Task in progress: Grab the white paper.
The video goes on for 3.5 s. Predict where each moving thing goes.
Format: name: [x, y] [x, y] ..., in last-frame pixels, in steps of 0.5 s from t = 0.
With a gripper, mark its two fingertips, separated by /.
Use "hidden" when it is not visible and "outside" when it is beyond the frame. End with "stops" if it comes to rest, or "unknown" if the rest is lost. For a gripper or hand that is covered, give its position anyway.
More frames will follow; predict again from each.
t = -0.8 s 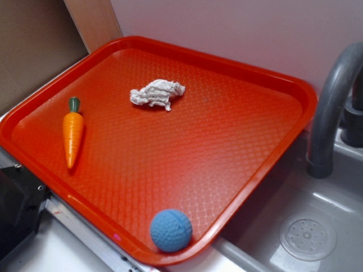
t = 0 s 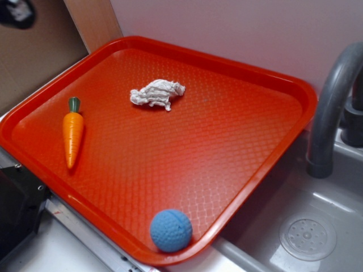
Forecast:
crumpled white paper: [157, 94] [159, 93] [161, 92] [162, 90] [164, 90] [160, 87] [132, 67] [105, 47]
robot's right gripper: [6, 15]/[35, 24] [102, 46]/[127, 63] [154, 83]/[173, 104] [171, 88]/[189, 108] [173, 90]/[187, 107] [170, 84]/[183, 102] [146, 70]/[162, 86] [107, 39]/[128, 48]

